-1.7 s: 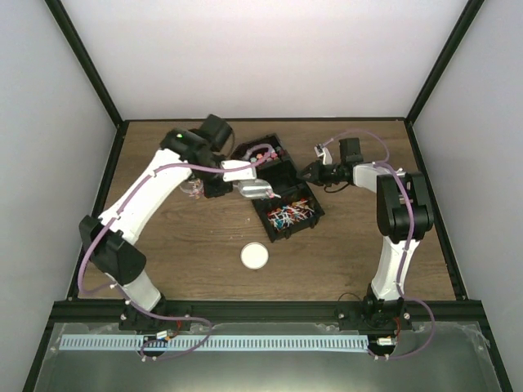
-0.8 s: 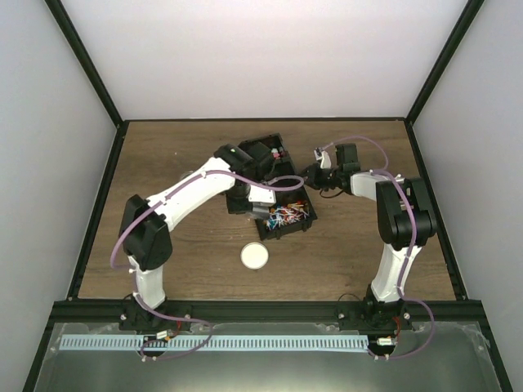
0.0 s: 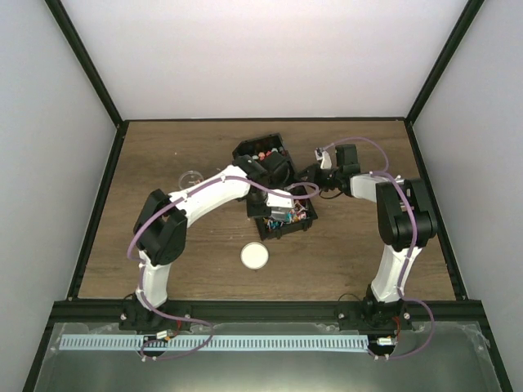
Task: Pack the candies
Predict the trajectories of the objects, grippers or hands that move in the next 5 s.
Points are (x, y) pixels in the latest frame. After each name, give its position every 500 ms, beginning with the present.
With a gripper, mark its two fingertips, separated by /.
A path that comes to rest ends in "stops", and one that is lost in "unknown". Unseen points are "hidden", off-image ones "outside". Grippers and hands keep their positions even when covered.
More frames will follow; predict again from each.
metal scoop: (278, 214) (274, 212) (272, 210) (271, 205) (240, 192) (207, 186) (188, 187) (170, 188) (167, 185) (178, 179) (220, 190)
robot's left gripper: (261, 210)/(261, 213) (265, 215)/(266, 217) (256, 214)/(257, 216) (254, 213)/(255, 215) (224, 198)/(225, 200) (173, 200)/(174, 202) (156, 200)/(158, 202) (151, 197)/(153, 199) (150, 196)/(152, 197) (153, 183)/(155, 185) (196, 188)/(197, 190)
robot's right gripper: (295, 177)/(296, 178) (294, 177)/(296, 178) (293, 177)/(295, 178) (293, 177)/(295, 178) (290, 178)/(296, 181) (284, 170)/(296, 176) (285, 174)/(299, 178) (286, 173)/(300, 177) (287, 174)/(301, 178) (290, 179)/(302, 180) (296, 197)/(304, 198)

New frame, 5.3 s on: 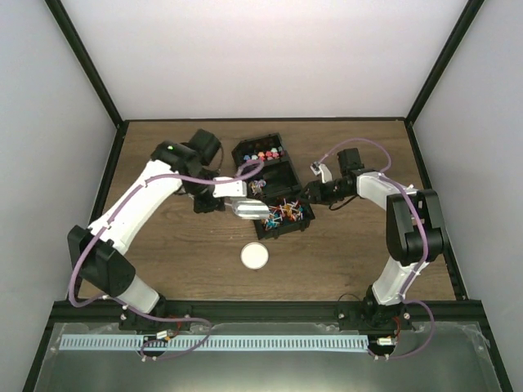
metal scoop: (247, 208) (261, 212) (267, 215) (273, 216) (277, 217) (275, 217) (274, 218) (270, 216) (263, 216) (264, 210) (254, 198)
robot's left gripper: (223, 207)/(223, 209) (242, 207)/(241, 209) (238, 208)/(237, 211) (250, 212)/(249, 215) (261, 218)/(261, 220) (257, 222)/(258, 224) (259, 222)/(260, 224) (260, 221)/(260, 223) (248, 221)/(249, 223) (248, 219)/(248, 222) (238, 205)/(239, 207)

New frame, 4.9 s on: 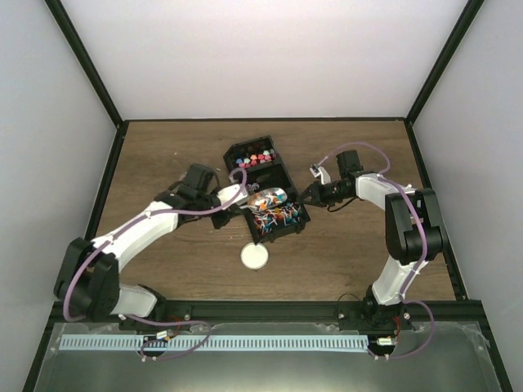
metal scoop: (262, 200) (221, 187) (189, 187) (170, 186) (170, 187) (171, 186) (173, 185) (174, 181) (168, 170) (160, 160) (163, 184)
robot's left gripper: (243, 210)/(244, 213) (203, 202)/(205, 203) (163, 200)/(165, 201) (156, 198)/(157, 199) (155, 197)/(157, 199) (155, 195)/(156, 197) (154, 194)/(155, 196) (156, 191)/(158, 193) (154, 190)/(155, 192) (145, 172)/(147, 173) (155, 197)/(157, 197)
robot's right gripper: (297, 201)/(299, 201) (296, 196)/(301, 197) (291, 191)/(307, 193) (291, 191)/(307, 193) (291, 190)/(307, 192) (291, 190)/(306, 193) (290, 190)/(306, 192) (290, 189)/(306, 192) stops

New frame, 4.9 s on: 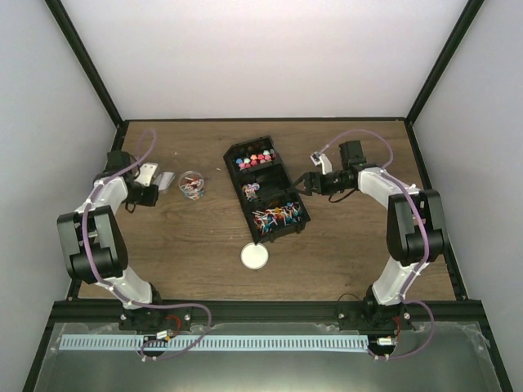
black three-compartment candy bin: (266, 189) (266, 189) (266, 189) (267, 189) (273, 183) (285, 173) stops
clear jar: (191, 185) (191, 185) (191, 185) (191, 185) (191, 185) (192, 185) (194, 187) (218, 208) (231, 218) stops
robot's left gripper: (154, 197)/(157, 197) (152, 201)/(166, 205) (150, 186)/(172, 194) (152, 184)/(175, 193) (152, 176)/(176, 181) (176, 175)/(195, 175) (184, 177)/(203, 180) (205, 200)/(221, 205) (222, 200)/(237, 208) (191, 170)/(213, 177) (176, 164)/(201, 169)
robot's right gripper: (291, 188)/(307, 188) (293, 190)/(308, 187) (269, 193)/(281, 182) (228, 236)/(235, 218) (235, 236)/(247, 218) (265, 225)/(281, 211) (262, 223)/(278, 209) (267, 223)/(281, 209) (275, 234)/(284, 223) (259, 245)/(266, 232) (260, 246)/(264, 236)

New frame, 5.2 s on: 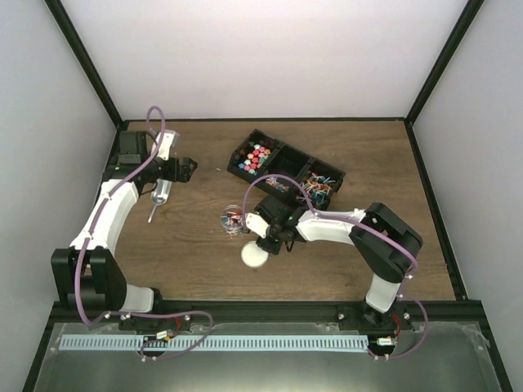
round white lid: (254, 254) (264, 233) (261, 151) (260, 150) (261, 154) (260, 156) (259, 157) (254, 165) (243, 185) (232, 205) (231, 211)
robot's left gripper: (170, 159)/(197, 164) (168, 144)/(195, 150) (197, 139)/(217, 160) (238, 133)/(257, 168) (249, 139)/(271, 174) (252, 139)/(275, 173) (252, 139)/(274, 170) (243, 144)/(264, 174) (222, 177)/(235, 204) (219, 204)/(230, 225) (222, 205)/(233, 224)
robot's right gripper: (260, 245)/(262, 237) (269, 222)/(269, 222) (263, 147)/(263, 147) (259, 153)/(259, 153) (259, 155)/(259, 155) (257, 155)/(257, 155) (258, 155)/(257, 155) (268, 147)/(263, 152) (269, 158)/(277, 160) (253, 193)/(264, 192) (247, 207)/(255, 208)

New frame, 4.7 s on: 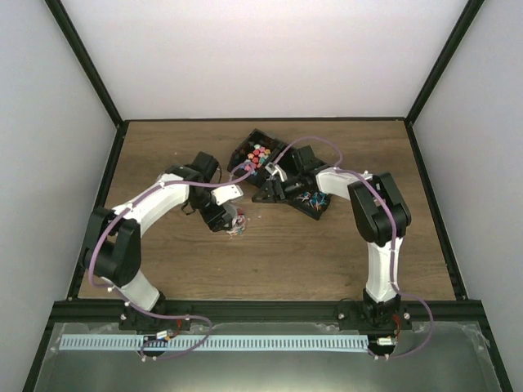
round white lid: (228, 213) (233, 210) (237, 208) (239, 208) stops
robot's left gripper: (220, 209)/(230, 228) (224, 204)/(235, 222) (229, 203)/(240, 222) (231, 201)/(242, 219) (231, 202)/(244, 219) (234, 201)/(249, 219) (233, 194)/(249, 212) (230, 196)/(239, 211) (235, 204)/(241, 216) (227, 190)/(241, 211) (225, 181)/(242, 203)
robot's right gripper: (252, 201)/(262, 201) (244, 211)/(253, 212) (243, 210)/(251, 212) (243, 207)/(252, 210) (245, 206)/(252, 209) (246, 207)/(252, 209) (247, 207)/(253, 209) (247, 207)/(253, 209) (248, 209)/(253, 210) (256, 203)/(264, 203) (273, 188)/(287, 171)

